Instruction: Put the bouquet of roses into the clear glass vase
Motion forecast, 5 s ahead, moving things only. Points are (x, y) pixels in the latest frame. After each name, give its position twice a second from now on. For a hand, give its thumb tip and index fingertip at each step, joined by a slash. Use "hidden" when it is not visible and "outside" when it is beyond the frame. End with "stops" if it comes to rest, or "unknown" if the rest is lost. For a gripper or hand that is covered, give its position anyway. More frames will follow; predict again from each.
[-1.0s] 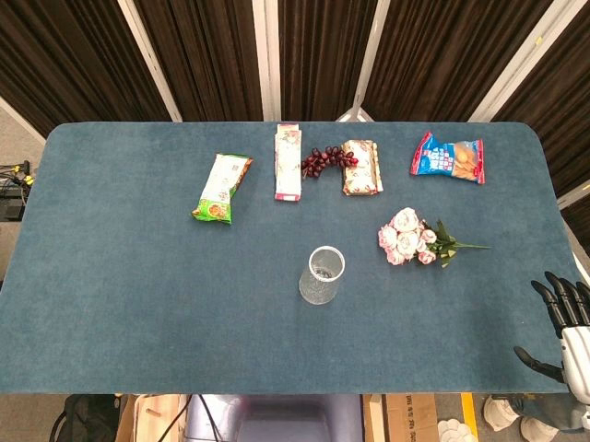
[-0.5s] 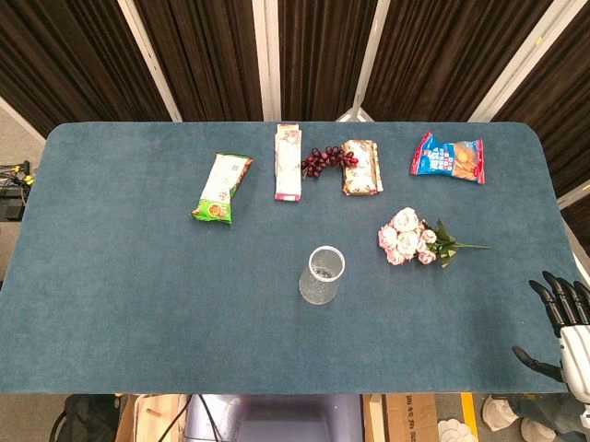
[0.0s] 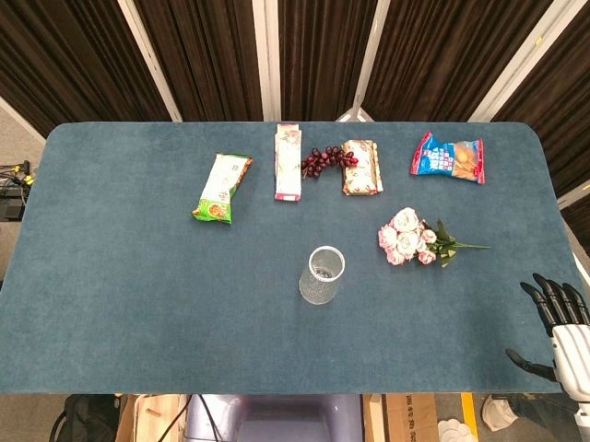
bouquet of pink roses: (420, 239) (420, 239) (420, 239) (420, 239) (420, 239) (420, 239) (418, 235) (404, 222) (381, 175) (363, 165) (330, 188)
five-fingered robot hand: (507, 351)/(521, 284) (489, 324)/(495, 258) (462, 283)/(466, 224) (431, 272)/(431, 216) (417, 263)/(419, 217) (413, 257)/(417, 219) (415, 248)/(421, 227) (408, 238)/(414, 219) (378, 194)/(389, 175) (358, 187)/(370, 167) (327, 210)/(339, 190)

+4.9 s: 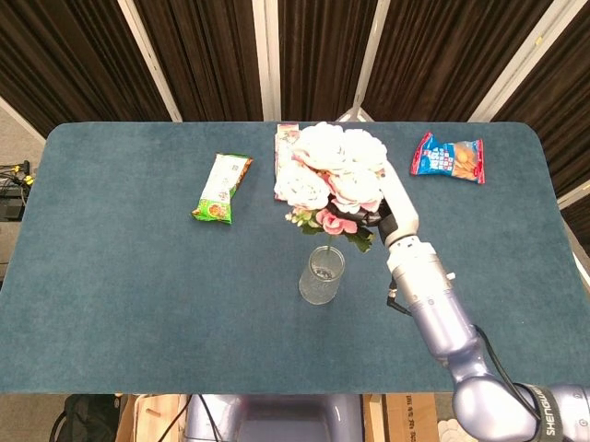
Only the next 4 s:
bouquet of pink roses: (332, 185) (324, 203) (325, 224) (321, 239) (320, 250) (319, 258) stops
five-fingered robot hand: (329, 207)/(341, 187) (322, 222)/(332, 203) (326, 241)/(334, 221) (325, 255)/(331, 229) (330, 271)/(332, 219) (344, 283)/(340, 218) (409, 293)/(410, 237) (507, 317)/(526, 259) (502, 345)/(513, 285)

